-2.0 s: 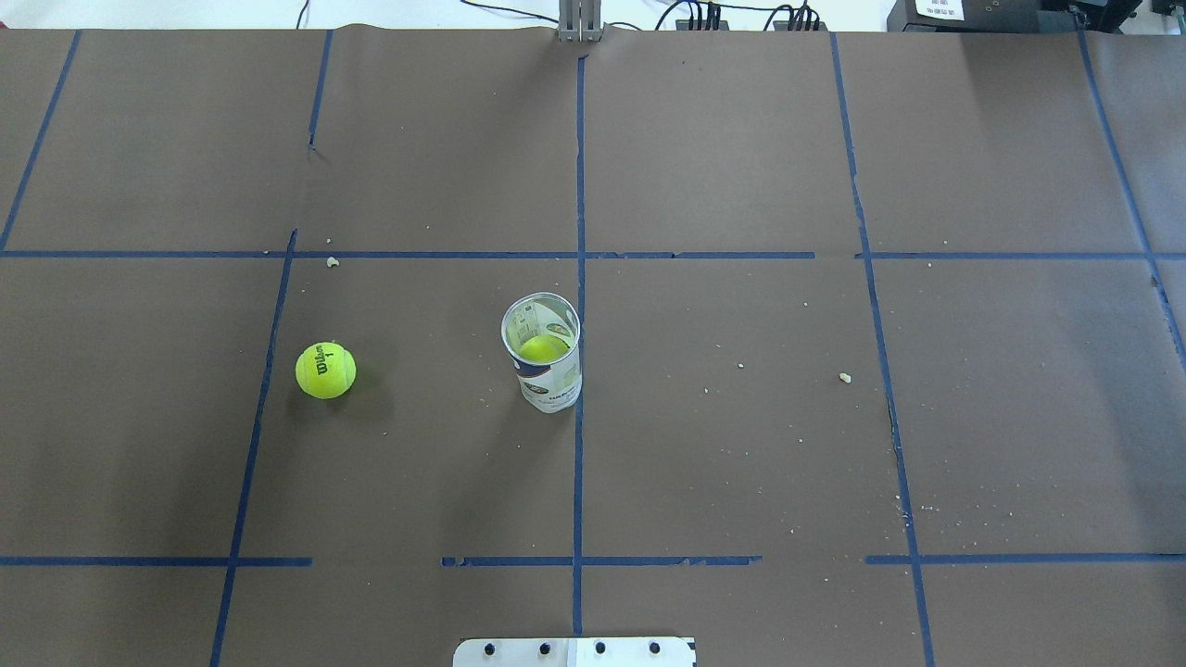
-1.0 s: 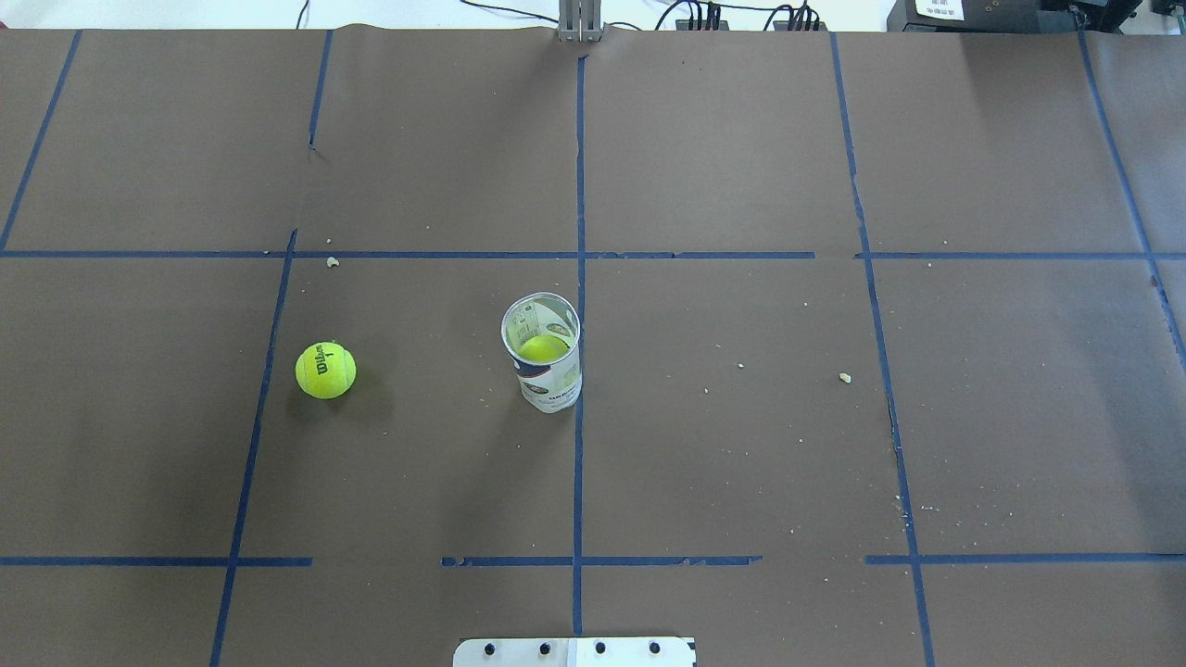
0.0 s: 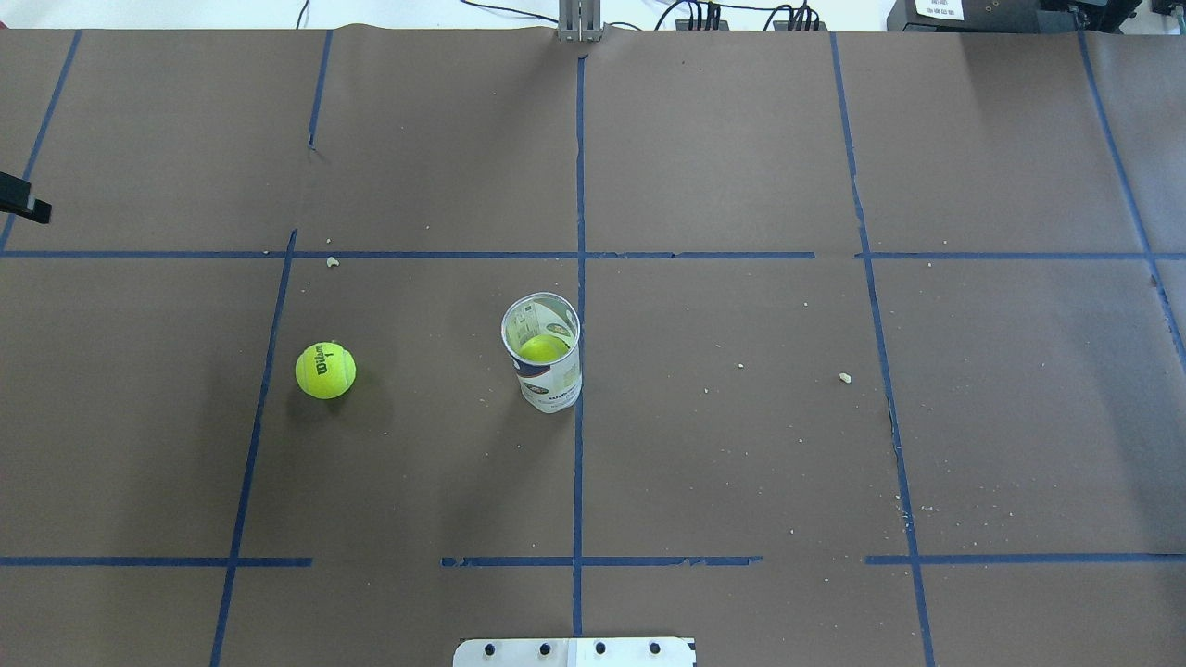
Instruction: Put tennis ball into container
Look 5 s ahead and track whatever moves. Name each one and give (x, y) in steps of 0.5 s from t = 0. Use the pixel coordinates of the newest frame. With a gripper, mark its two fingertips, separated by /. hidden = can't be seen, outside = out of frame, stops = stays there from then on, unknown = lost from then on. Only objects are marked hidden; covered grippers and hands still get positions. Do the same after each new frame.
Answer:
yellow tennis ball: (326, 371) (326, 371) (326, 371) (326, 371) (326, 371) (325, 357) (369, 328) (439, 293) (492, 280) (516, 304) (540, 328)
robot's left gripper: outside/(53, 218) (145, 275)/(216, 264) (250, 322)/(318, 310) (294, 361)/(360, 350) (299, 375)/(364, 365) (311, 366)/(359, 358) (318, 316)/(371, 306) (379, 295)/(440, 279) (491, 285)/(550, 259) (510, 310)/(567, 285) (496, 328)/(574, 295)

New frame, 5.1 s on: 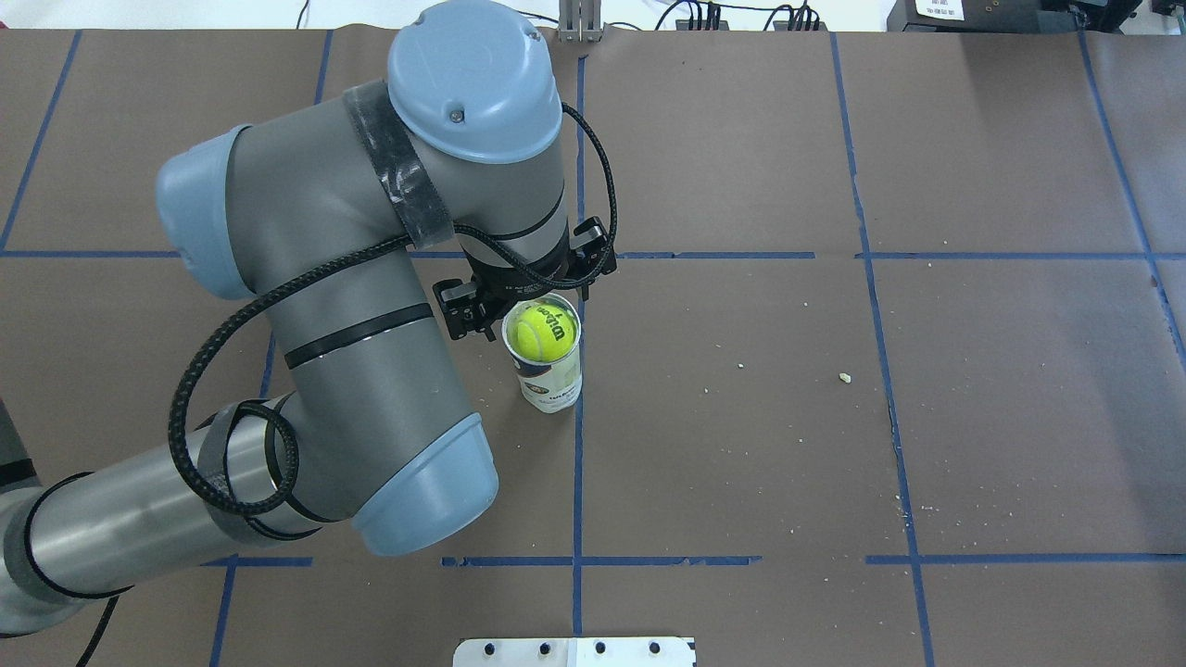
robot's left gripper: (493, 329)/(575, 294) (417, 313)/(509, 285) (223, 193)/(317, 192) outside/(19, 159) outside outside outside outside outside stops

